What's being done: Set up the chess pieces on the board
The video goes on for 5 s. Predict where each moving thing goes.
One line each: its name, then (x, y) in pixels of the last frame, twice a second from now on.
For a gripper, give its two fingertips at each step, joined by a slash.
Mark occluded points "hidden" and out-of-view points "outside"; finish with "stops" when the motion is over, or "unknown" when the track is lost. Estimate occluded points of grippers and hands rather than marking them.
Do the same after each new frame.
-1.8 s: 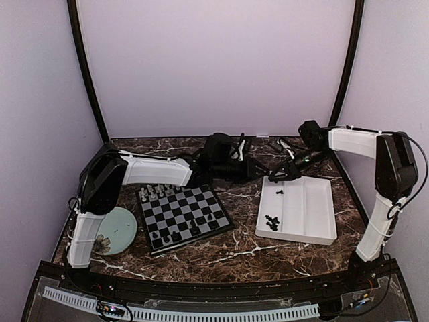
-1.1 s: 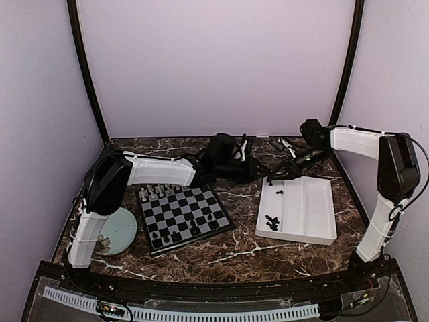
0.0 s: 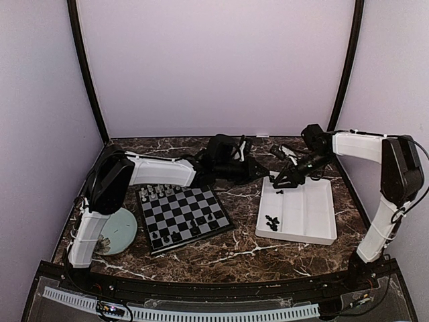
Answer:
black chess piece: (271, 178) (262, 182) (251, 183) (255, 183) (257, 181) (255, 181) (245, 188) (246, 187) (248, 185) (249, 183) (246, 186)
black chess piece: (275, 187) (274, 188) (272, 190) (262, 188) (258, 189) (259, 190) (262, 191) (263, 170) (259, 175) (254, 186) (254, 191)
robot's left gripper: (267, 175)/(268, 174) (265, 175)/(266, 175) (243, 174)/(245, 174) (250, 179)/(251, 178) (252, 176)/(254, 176) (252, 176)/(253, 176) (236, 183)/(238, 183) (241, 182)/(242, 182) (243, 180)/(244, 180) stops
robot's right gripper: (274, 186)/(277, 181) (274, 186)/(275, 184) (274, 192)/(275, 187) (263, 192)/(264, 184) (258, 192)/(258, 186) (259, 192)/(259, 190) (266, 199)/(266, 193) (264, 177)/(266, 163) (261, 190)/(258, 184) (255, 195)/(253, 190) (255, 195)/(254, 194)

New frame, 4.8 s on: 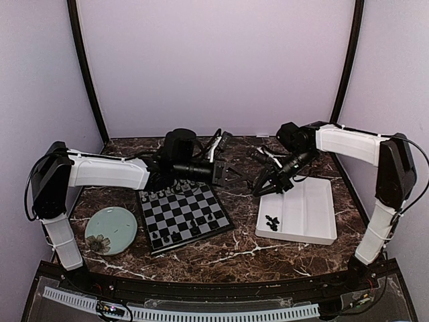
black chess piece: (249, 182) (240, 193) (223, 209) (203, 226) stops
black chess piece: (251, 189) (260, 194) (265, 196) (264, 194) (264, 194) (264, 195) (264, 195) (263, 193) (252, 186) (242, 181) (239, 185)
robot's left gripper: (245, 178)/(246, 178) (240, 177)/(241, 177) (217, 213)/(219, 214) (202, 220)/(204, 222) (202, 223)/(203, 224) (203, 223)/(205, 224) (203, 223)/(206, 225) (201, 209)/(207, 213) (213, 173)/(219, 174) (218, 177)/(224, 176) (216, 191)/(222, 190)
robot's right gripper: (254, 195)/(254, 194) (258, 200)/(258, 199) (268, 202)/(268, 201) (268, 200)/(268, 200) (268, 200)/(268, 200) (268, 201)/(268, 200) (268, 201)/(268, 200) (268, 201)/(268, 200) (253, 189)/(253, 188) (246, 188)/(246, 186) (243, 190)/(243, 189)

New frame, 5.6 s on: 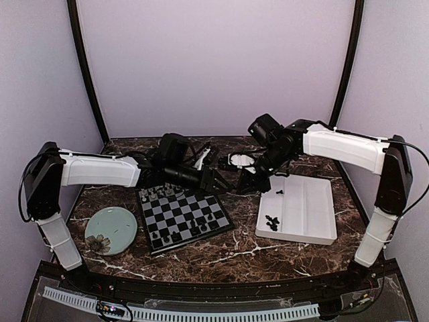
black chess piece: (234, 188) (233, 189) (233, 189) (233, 185) (230, 168) (227, 152) (227, 145) (228, 143) (228, 143) (226, 144) (224, 171)
robot's left gripper: (225, 192)/(231, 190) (229, 192)/(233, 190) (231, 191)/(233, 190) (230, 187)/(232, 186) (224, 170)/(226, 169) (222, 151)/(224, 150) (222, 146)/(223, 144) (222, 145)/(223, 143) (223, 145)/(224, 144) (223, 146)/(224, 145) (191, 147)/(199, 146)
robot's right gripper: (238, 193)/(238, 191) (237, 195)/(237, 193) (237, 195)/(237, 194) (237, 194)/(237, 190) (256, 165)/(258, 159) (251, 138)/(250, 141) (238, 140)/(236, 146) (232, 143)/(230, 148) (231, 142)/(229, 144) (230, 144)/(229, 145) (230, 164)/(230, 163)

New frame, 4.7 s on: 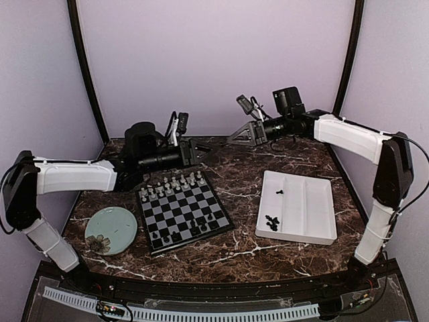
black chess piece: (224, 144) (224, 193) (224, 219) stops
robot's left gripper: (210, 152)/(216, 149) (170, 150)/(181, 148) (160, 153)/(172, 151) (159, 154)/(172, 152) (159, 154)/(172, 151) (161, 156)/(173, 153) (162, 158)/(174, 155) (168, 163)/(180, 161) stops
robot's right gripper: (228, 142)/(228, 142) (224, 195)/(224, 193) (225, 219)/(225, 217) (223, 218)/(224, 216) (224, 219)/(224, 217) (222, 220)/(222, 215) (222, 216)/(223, 210) (266, 199)/(268, 194) (274, 218)/(275, 214) (272, 221)/(274, 217) (273, 226)/(275, 220)

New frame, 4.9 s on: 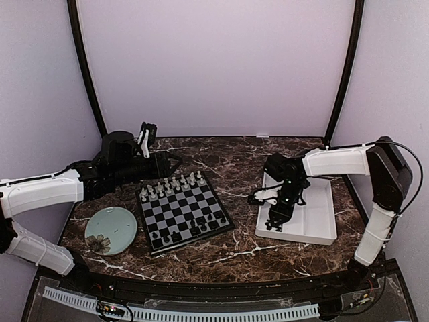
black chess piece: (276, 224) (274, 226) (273, 220) (260, 198) (248, 179) (244, 175) (230, 182) (195, 206) (184, 230) stops
robot's left gripper: (170, 162)/(182, 161) (170, 163)/(182, 162) (172, 163)/(184, 161) (212, 167)/(221, 165) (238, 174)/(244, 171) (242, 172)/(244, 171) (232, 173)/(234, 173) (189, 205)/(191, 207) (182, 223)/(184, 225) (185, 228)/(187, 230) (187, 228)/(189, 229)
robot's right gripper: (273, 226)/(275, 220) (273, 229)/(275, 223) (272, 220)/(273, 217) (257, 188)/(258, 186) (246, 176)/(246, 174) (244, 178)/(244, 176) (261, 171)/(262, 163) (265, 181)/(267, 175) stops

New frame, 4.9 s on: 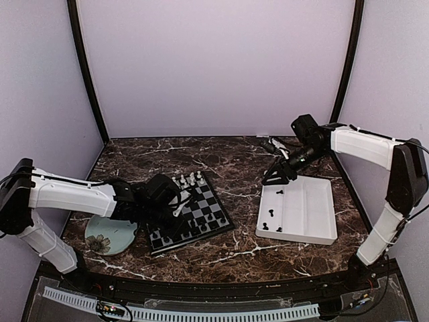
black pawn: (280, 192) (280, 192) (280, 192) (280, 192) (280, 192) (281, 194) (282, 195) (281, 195) (273, 181) (254, 144) (242, 142)
black pawn: (265, 226) (265, 226) (265, 226) (265, 226) (266, 226) (267, 227) (269, 227) (273, 226) (277, 223) (278, 221) (279, 219)
robot's left gripper: (187, 228)/(189, 230) (187, 227)/(190, 230) (182, 227)/(188, 233) (189, 191)/(198, 198) (193, 189)/(202, 195) (191, 193)/(200, 199) (189, 195)/(198, 201) (191, 193)/(201, 199) (210, 191)/(219, 196) (236, 169)/(245, 173) (245, 154)/(252, 157)
robot's right gripper: (263, 183)/(266, 177) (263, 183)/(266, 178) (264, 185)/(267, 179) (277, 195)/(279, 188) (281, 190)/(282, 182) (282, 191)/(283, 183) (283, 196)/(284, 191) (280, 196)/(280, 195) (271, 180)/(272, 179) (252, 133)/(252, 132) (241, 139)/(240, 138)

